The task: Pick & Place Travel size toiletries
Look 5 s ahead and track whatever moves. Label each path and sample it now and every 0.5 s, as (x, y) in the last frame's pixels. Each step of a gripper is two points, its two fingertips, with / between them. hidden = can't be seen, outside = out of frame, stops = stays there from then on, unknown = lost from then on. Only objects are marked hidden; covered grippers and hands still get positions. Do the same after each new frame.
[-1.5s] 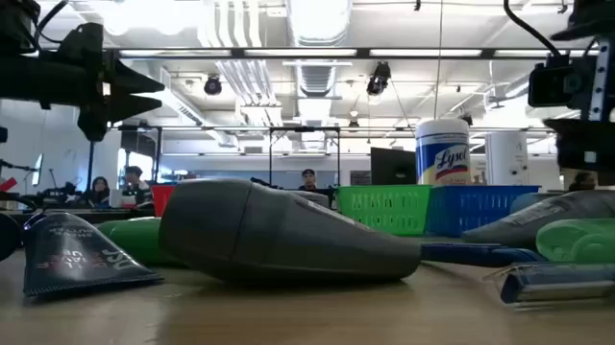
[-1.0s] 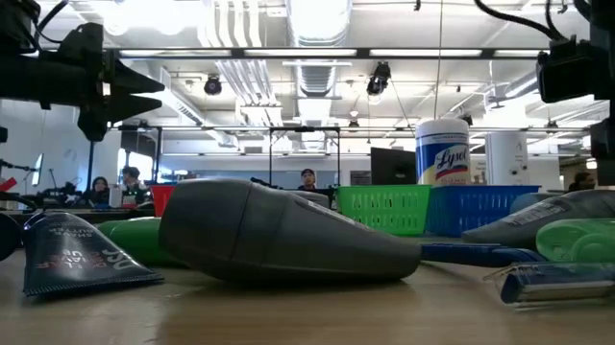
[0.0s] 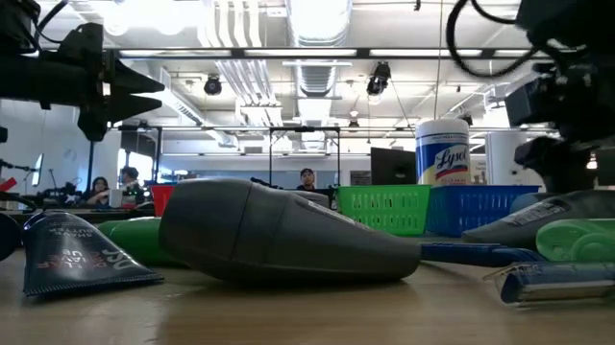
blue-gray shampoo bottle: (557, 209) (561, 171) (564, 132) (567, 94) (531, 136) (495, 179) (466, 215) stops
gray shampoo bottle: (555, 219) (554, 219) (552, 219) (551, 219) (551, 219) (551, 219) (551, 219) (551, 219) (551, 219) (542, 218) (504, 162)
robot's right gripper: outside/(563, 234) outside/(541, 246) outside/(577, 236) (534, 104)/(548, 124) (444, 152)/(468, 164) (427, 191)/(458, 202) (416, 167)/(460, 181) (558, 114)/(534, 147) outside/(552, 224) (558, 266)/(514, 254) (545, 141)/(550, 152)

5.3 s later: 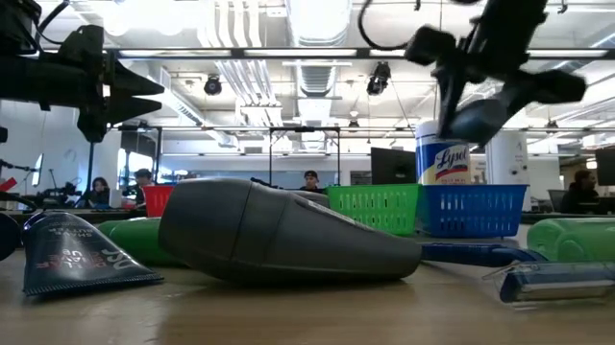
gray shampoo bottle: (478, 121) (475, 176) (473, 209) stops
gray shampoo bottle: (283, 233) (283, 233) (283, 233) (283, 233) (285, 233) (291, 234) (298, 235) (357, 113) (452, 88) (465, 155) (465, 196)
blue disposable razor: (527, 271) (527, 271) (527, 271) (527, 271) (527, 271) (527, 271) (527, 271) (558, 274) stops
robot's right gripper: (443, 138)/(475, 148) (440, 186)/(479, 194) (413, 146)/(461, 166) (468, 139)/(441, 168) (384, 166)/(344, 189) (230, 231)/(252, 223) (277, 312)/(285, 275) (313, 126)/(336, 145) (424, 111)/(455, 108) (443, 175)/(475, 176) (427, 177)/(477, 180)

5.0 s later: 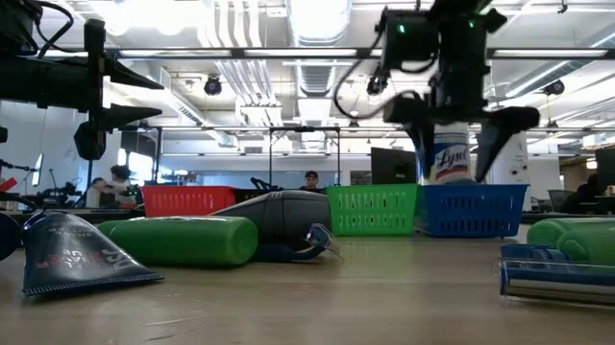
gray shampoo bottle: (273, 217) (273, 217) (273, 217) (273, 217) (273, 217) (273, 217) (277, 218) (279, 220) (290, 171) (310, 105) (340, 55)
blue disposable razor: (283, 247) (283, 247) (283, 247) (283, 247) (283, 247) (283, 247) (284, 248) (260, 256) (248, 258) stops
robot's left gripper: (158, 117)/(163, 95) (158, 116)/(163, 95) (161, 109)/(161, 82) (175, 98)/(167, 72) (247, 146)/(235, 131) (269, 183)/(252, 177) (277, 218)/(240, 223) (279, 253)/(241, 267) (278, 246)/(252, 255) (328, 95)/(328, 91) (344, 68)/(350, 62)
robot's right gripper: (427, 177)/(477, 180) (381, 114)/(420, 132) (359, 107)/(399, 132) (449, 117)/(476, 126) (506, 124)/(515, 134) (548, 139)/(549, 145) (537, 139)/(547, 150) (526, 135)/(541, 150) (500, 98)/(511, 135) (422, 55)/(450, 103) (373, 4)/(408, 65)

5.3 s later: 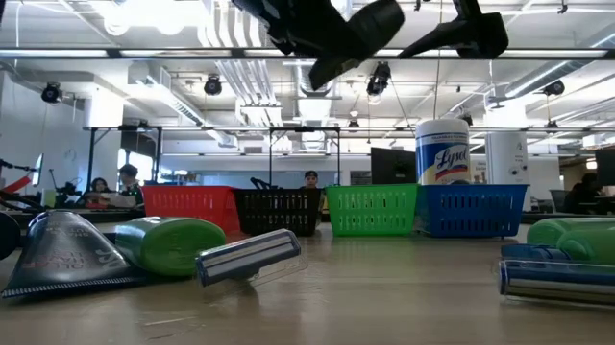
gray shampoo bottle: (357, 43) (370, 41) (376, 45) (407, 78) (439, 130) (447, 170) (446, 190) (447, 198) stops
green shampoo bottle: (582, 240) (582, 240) (582, 240) (582, 240) (582, 240) (582, 240) (582, 240) (582, 240) (582, 240) (576, 231) (561, 209)
robot's left gripper: (360, 62)/(367, 57) (374, 57)/(383, 52) (375, 63)/(383, 59) (367, 76)/(376, 72) (314, 126)/(313, 128) (277, 154)/(267, 160) (231, 174)/(211, 179) (152, 164)/(95, 159) (97, 175)/outside (130, 159)/(69, 145) (156, 156)/(104, 158)
robot's right gripper: outside/(398, 59) (366, 14)/(399, 67) (366, 27)/(392, 67) (382, 52)/(403, 79) (433, 113)/(456, 124) (425, 166)/(450, 168) (415, 168)/(456, 172) (423, 140)/(460, 150) (592, 134)/(562, 166) outside/(594, 233) outside/(597, 267)

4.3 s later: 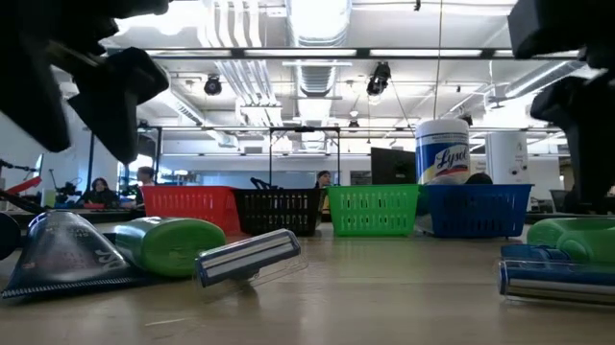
green shampoo bottle: (582, 240) (567, 218) (552, 196) (520, 157) (435, 66) (409, 46) (405, 39) (401, 31) (389, 43) (350, 83) (289, 114)
robot's left gripper: (131, 160)/(65, 147) (152, 156)/(101, 153) (154, 166)/(107, 171) (207, 136)/(183, 125) (326, 43)/(301, 50) (374, 40)/(356, 56) (390, 34)/(376, 49) (388, 32)/(378, 43) (384, 38)/(376, 47) (346, 85)/(341, 94) (263, 113)/(270, 115)
robot's right gripper: outside/(588, 207) outside/(594, 250) outside/(586, 263) (520, 171)/(509, 178) (431, 61)/(429, 90) (412, 47)/(411, 79) (402, 28)/(402, 61) (397, 33)/(398, 65) (389, 42)/(391, 73) (382, 27)/(388, 79) (415, 29)/(437, 66)

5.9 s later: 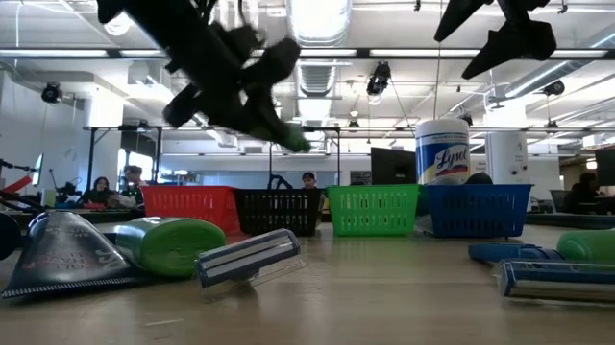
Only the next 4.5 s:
green shampoo bottle: (277, 130) (259, 161) (269, 206) (271, 213) stops
green shampoo bottle: (601, 248) (601, 248) (601, 248) (601, 248) (601, 248) (596, 247) (561, 210) (488, 120) (415, 30) (399, 7)
robot's left gripper: (271, 134)/(284, 130) (251, 162)/(262, 164) (262, 197)/(275, 204) (280, 161)/(294, 166) (269, 131)/(240, 121) (250, 122)/(214, 104) (250, 85)/(210, 81) outside outside outside/(390, 7)
robot's right gripper: (437, 43)/(463, 78) (450, 53)/(477, 85) (497, 50)/(518, 90) outside/(608, 108) outside outside outside (441, 10)/(442, 43) (426, 2)/(428, 38) outside/(424, 26)

